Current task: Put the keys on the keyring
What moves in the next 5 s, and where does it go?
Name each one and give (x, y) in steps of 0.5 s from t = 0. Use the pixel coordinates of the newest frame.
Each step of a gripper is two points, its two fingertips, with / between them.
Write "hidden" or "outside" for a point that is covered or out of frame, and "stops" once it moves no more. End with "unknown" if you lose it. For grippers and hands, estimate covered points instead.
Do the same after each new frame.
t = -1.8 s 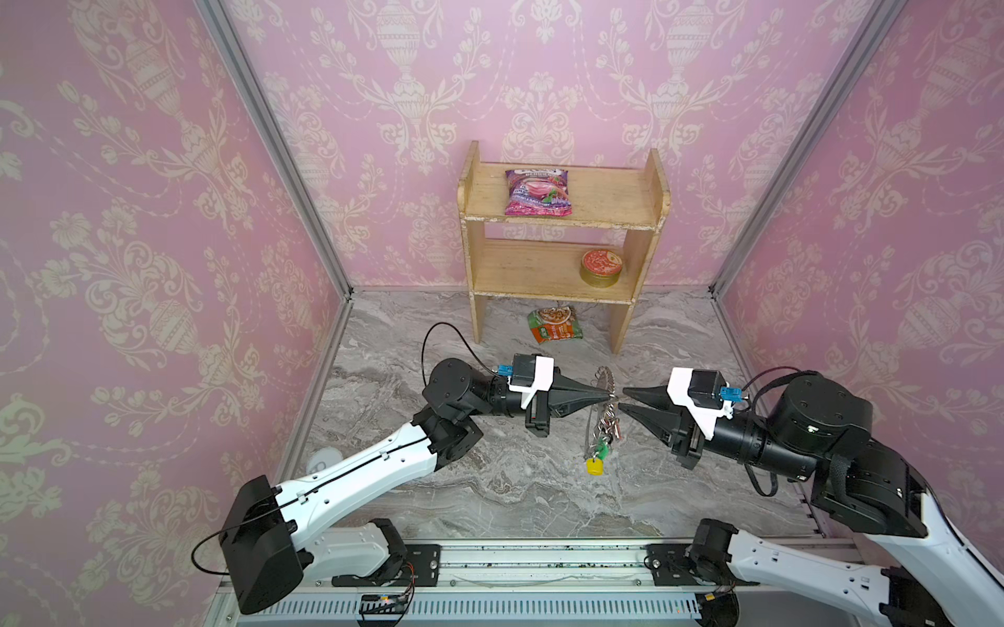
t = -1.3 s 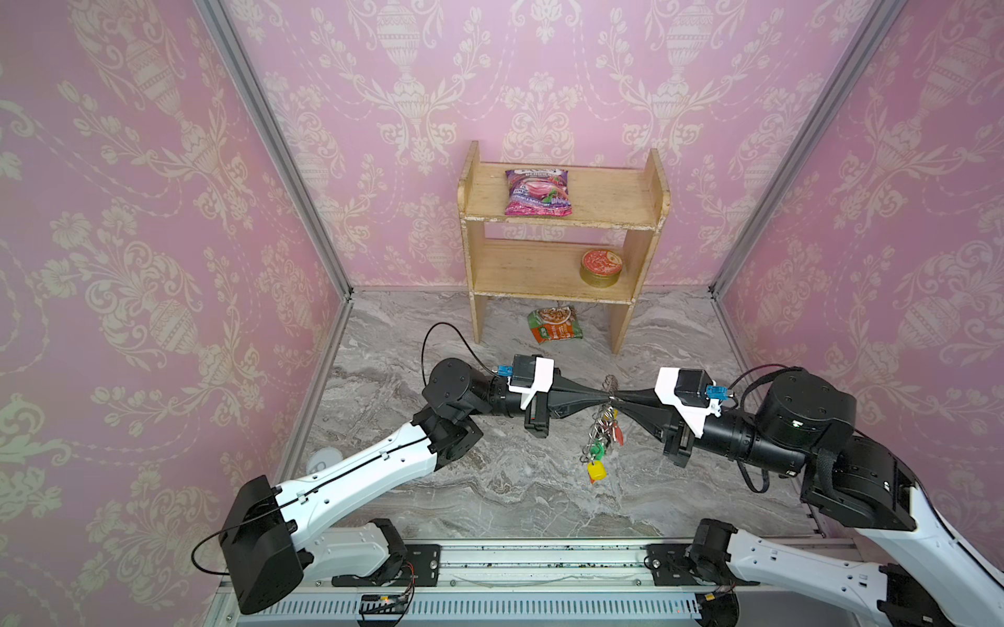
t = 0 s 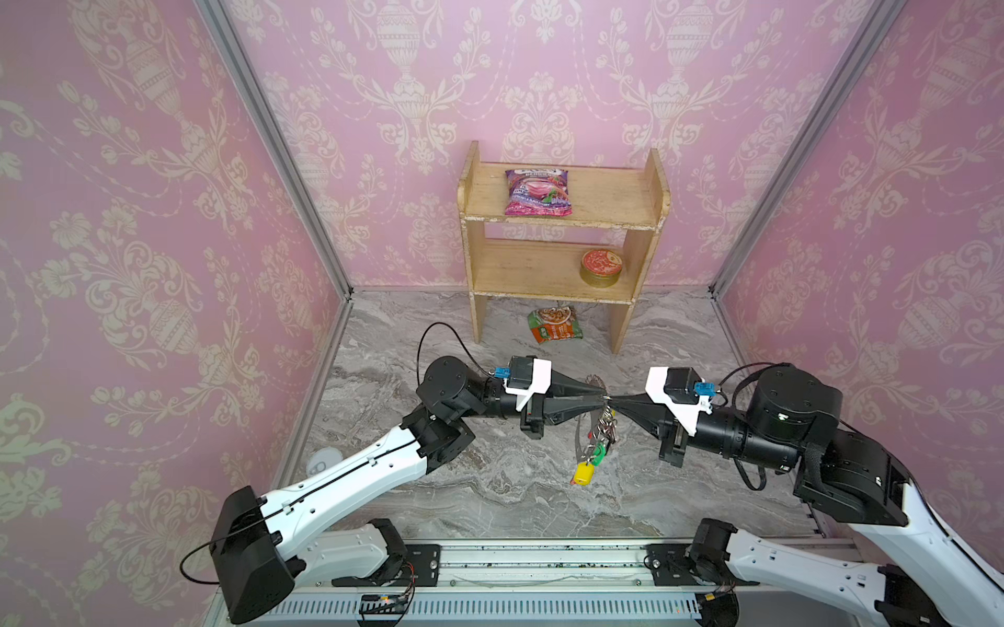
robot's left gripper: (603, 391)/(603, 405) (585, 386)/(588, 413) (584, 396)/(586, 408) (586, 399)/(587, 405) (589, 402)/(589, 402) (593, 389)/(593, 390) (594, 379)/(594, 379) stops
robot's right gripper: (607, 400)/(607, 400) (595, 404)/(595, 404) (590, 407)/(590, 407) (589, 407)/(589, 407) (590, 407)/(592, 401) (603, 399)/(608, 385) (601, 394)/(603, 389) (606, 391)/(610, 381) (603, 387)/(604, 387) (599, 389)/(599, 389) (592, 387)/(592, 387)

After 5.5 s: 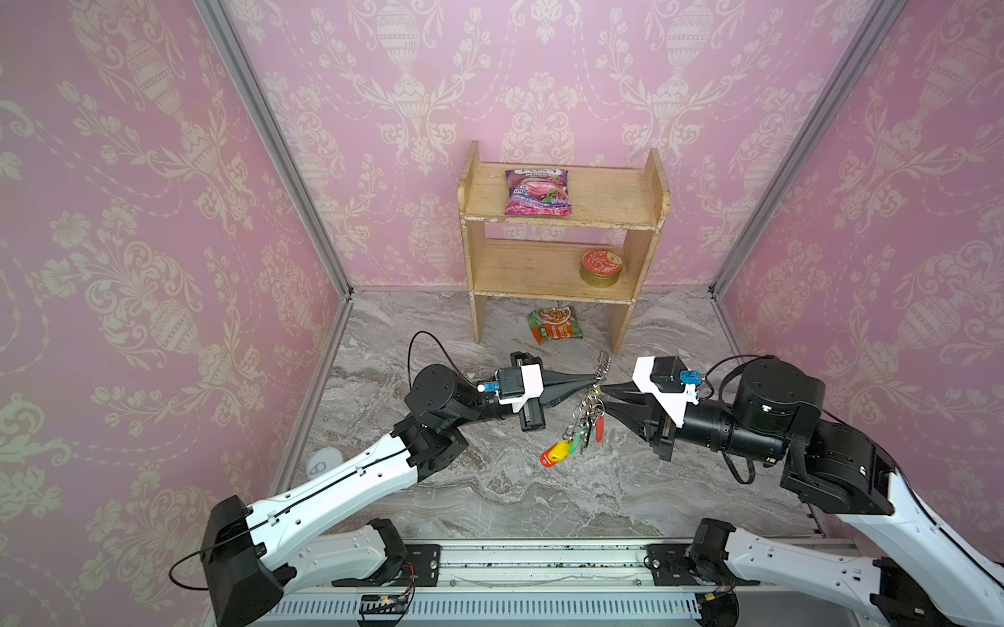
robot's left gripper: (596, 378)/(596, 379) (596, 385)/(596, 385) (598, 389)/(598, 390) (597, 388)/(597, 389) (597, 388)/(597, 389) (597, 387)/(597, 388) (590, 377)/(592, 401) (586, 380)/(589, 399) (589, 386)/(591, 396) stops

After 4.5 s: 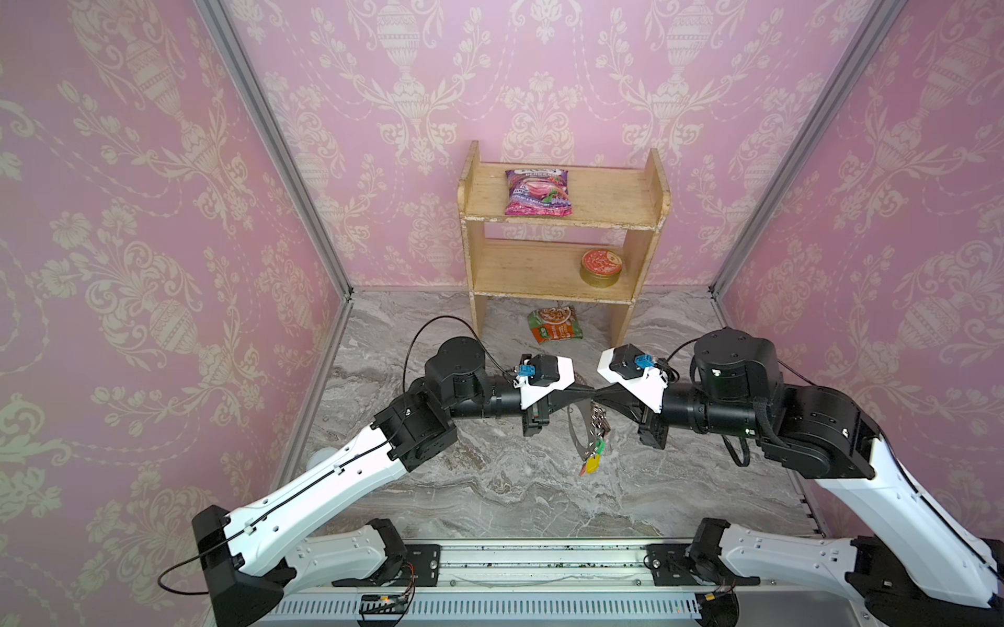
large metal keyring with tagged keys: (588, 425) (585, 422) (590, 411) (598, 406) (592, 404) (588, 402) (593, 405) (601, 406) (604, 410) (601, 404) (602, 419)
robot's left gripper: (593, 392)/(594, 394) (597, 393)/(597, 394) (601, 379)/(601, 380) (606, 374)/(606, 375) (602, 371)/(602, 372) (600, 369)/(601, 370) (600, 370)/(601, 371) (604, 372)/(604, 373) (605, 373)/(606, 374) (609, 376)/(609, 377) (581, 356)/(596, 410)
robot's right gripper: (593, 396)/(593, 396) (596, 400)/(602, 382) (618, 387)/(622, 375) (603, 391)/(606, 384) (593, 399)/(599, 381) (601, 390)/(601, 390) (608, 388)/(608, 388) (615, 384)/(615, 384) (620, 379)/(620, 379) (621, 374)/(621, 374) (614, 382)/(614, 382)

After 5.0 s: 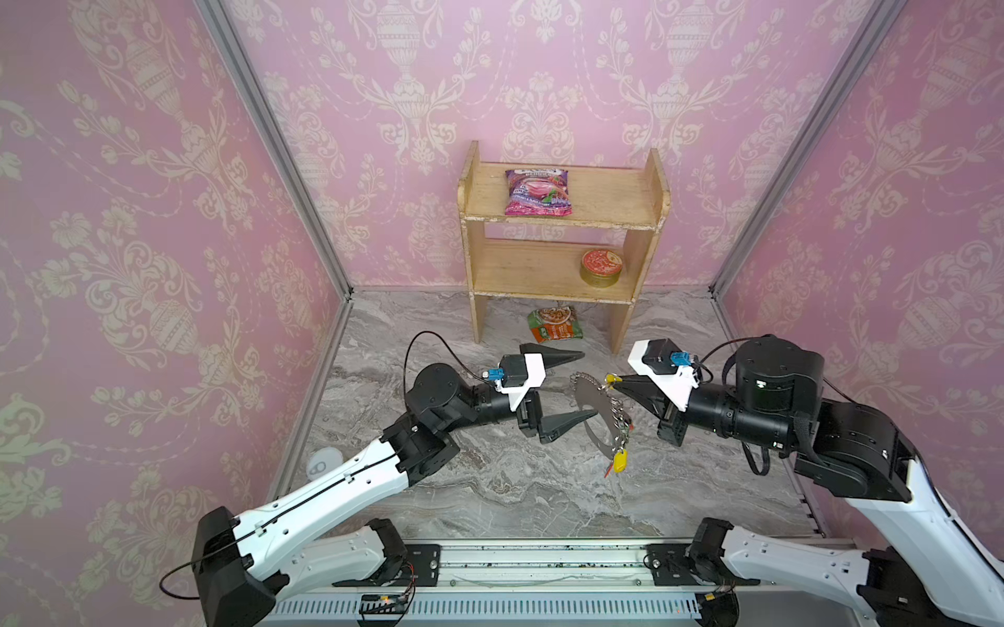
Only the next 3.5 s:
large metal keyring with tagged keys: (602, 419) (566, 426) (542, 456) (543, 469) (555, 472) stops
robot's left gripper: (581, 356)/(596, 410) (512, 373)/(545, 414) (466, 378)/(507, 409) (464, 380)/(506, 408) (447, 375)/(491, 393) (409, 370)/(453, 376) (382, 370)/(425, 371) (392, 376)/(431, 379)
robot's right gripper: (614, 382)/(614, 382) (578, 407)/(578, 407) (545, 443)/(545, 443) (576, 465)/(578, 464) (601, 435)/(622, 427) (635, 380)/(675, 379) (634, 380)/(673, 376) (629, 376)/(667, 371)

